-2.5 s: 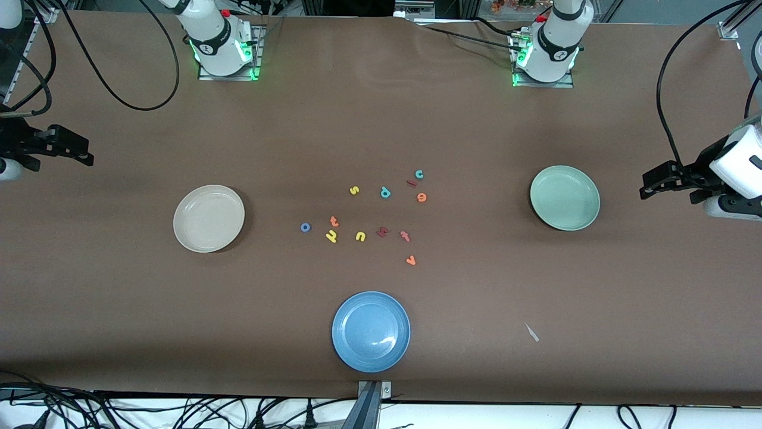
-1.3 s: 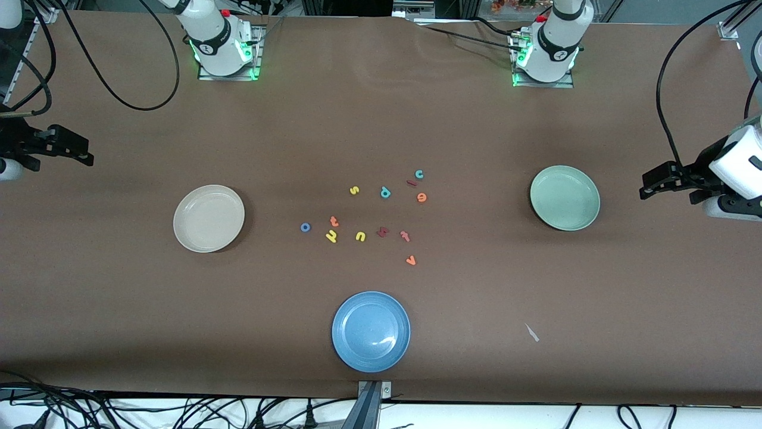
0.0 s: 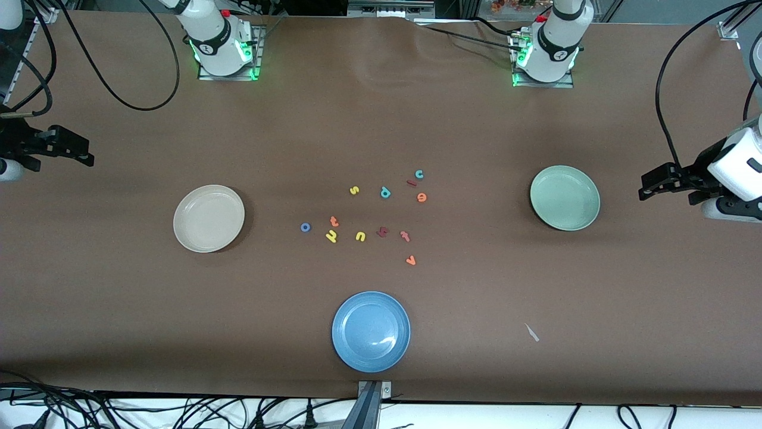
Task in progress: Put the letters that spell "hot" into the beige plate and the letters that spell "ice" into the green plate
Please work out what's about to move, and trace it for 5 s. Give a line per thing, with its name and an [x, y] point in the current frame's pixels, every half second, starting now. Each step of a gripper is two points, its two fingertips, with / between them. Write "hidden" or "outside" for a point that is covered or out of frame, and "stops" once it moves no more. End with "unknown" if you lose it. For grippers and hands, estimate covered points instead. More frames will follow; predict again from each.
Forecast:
robot's left gripper: [642, 196]/[688, 200] [643, 197]/[689, 201] [637, 197]/[683, 201] [553, 208]/[593, 207] [483, 194]/[518, 191] [437, 176]/[469, 175] [420, 157]/[447, 156] [415, 161]/[438, 160] [414, 167]/[435, 165] [412, 173]/[432, 172] [414, 177]/[430, 175]
robot's right gripper: [42, 167]/[91, 162] [42, 167]/[91, 162] [42, 167]/[90, 162] [42, 167]/[91, 162] [42, 167]/[90, 162] [36, 166]/[85, 162] [34, 166]/[81, 162] [49, 168]/[95, 165] [101, 176]/[144, 169] [191, 211]/[230, 204] [241, 231]/[277, 224]

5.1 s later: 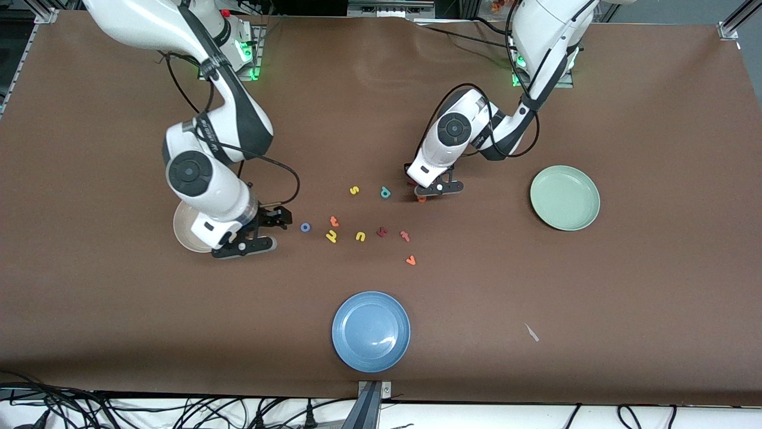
robot's left gripper: [416, 177]/[429, 175] [420, 177]/[426, 176] [454, 181]/[461, 180] [528, 198]/[535, 198] [561, 203]/[568, 203] [552, 202]/[563, 202] [537, 208]/[570, 206] [480, 210]/[511, 200] [421, 197]/[447, 191] [418, 199]/[441, 194] [414, 199]/[436, 194]
robot's right gripper: [248, 233]/[283, 226] [270, 239]/[303, 234] [283, 236]/[314, 230] [285, 231]/[315, 225] [290, 227]/[318, 221] [294, 228]/[311, 224] [299, 227]/[308, 225] [257, 229]/[266, 226] [197, 212]/[206, 207] [184, 209]/[204, 199] [239, 211]/[259, 204]

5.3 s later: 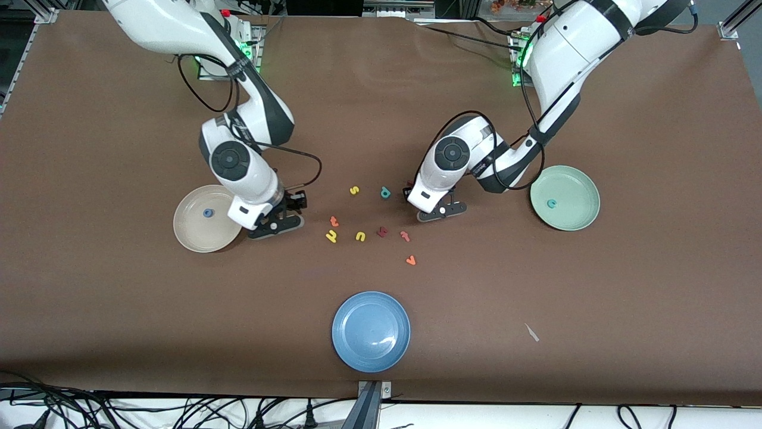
robot's left gripper: [413, 199]/[432, 195] [415, 201]/[430, 198] [419, 201]/[426, 199] [440, 212]/[447, 210] [517, 208]/[526, 207] [574, 200]/[583, 200] [570, 195]/[583, 195] [538, 202]/[571, 199] [463, 204]/[491, 191] [425, 200]/[445, 180] [410, 194]/[427, 173]
robot's right gripper: [277, 217]/[297, 211] [315, 217]/[335, 213] [320, 222]/[339, 217] [325, 221]/[342, 217] [328, 221]/[342, 217] [332, 222]/[337, 220] [277, 229]/[283, 226] [205, 220]/[211, 217] [199, 215]/[213, 207] [218, 216]/[234, 208] [274, 225]/[291, 218]

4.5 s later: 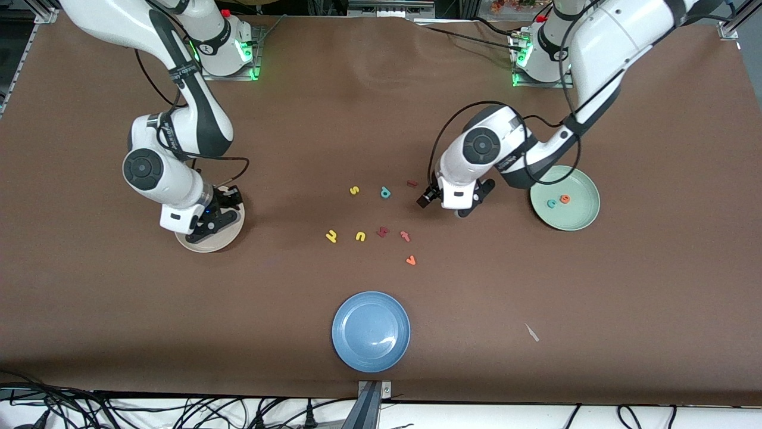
dark red letter i: [412, 182] hidden hidden hidden hidden hidden hidden hidden hidden hidden [571, 198]
robot's left gripper: [423, 200]/[444, 180] [410, 194]/[427, 173] [412, 190]/[422, 177] [407, 187]/[417, 174] [410, 182]/[412, 181] [425, 202]/[427, 201] [497, 216]/[499, 215] [563, 205]/[565, 204] [578, 192]/[580, 192] [575, 197]/[594, 194] [587, 217]/[624, 210]
robot's right gripper: [220, 217]/[236, 208] [277, 225]/[294, 217] [309, 230]/[326, 221] [327, 231]/[342, 221] [326, 236]/[341, 225] [327, 242]/[341, 231] [328, 243]/[342, 232] [328, 244]/[338, 235] [329, 244]/[335, 239] [310, 252]/[316, 246] [246, 246]/[253, 239]

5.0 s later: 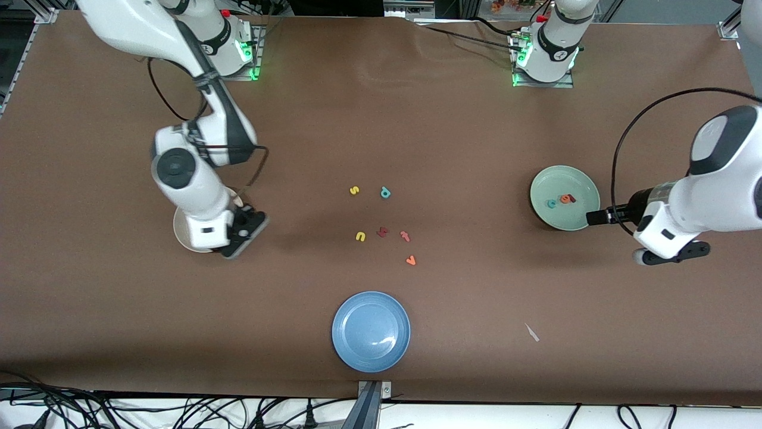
robot's left gripper: [589, 217]/[626, 211] [596, 218]/[637, 212] [596, 219]/[639, 227] [580, 219]/[622, 238] [573, 221]/[616, 239] [554, 221]/[597, 240] [559, 234]/[605, 252] [564, 238]/[611, 254] [580, 227]/[623, 242] [582, 214]/[626, 228] [588, 212]/[632, 222]
robot's right gripper: [239, 244]/[246, 237] [193, 215]/[200, 207] [178, 215]/[202, 190] [163, 207]/[196, 189] [125, 192]/[165, 178] [77, 157]/[122, 148] [92, 144]/[139, 136] [79, 145]/[126, 138] [79, 145]/[126, 138] [55, 145]/[105, 139] [55, 147]/[107, 141]

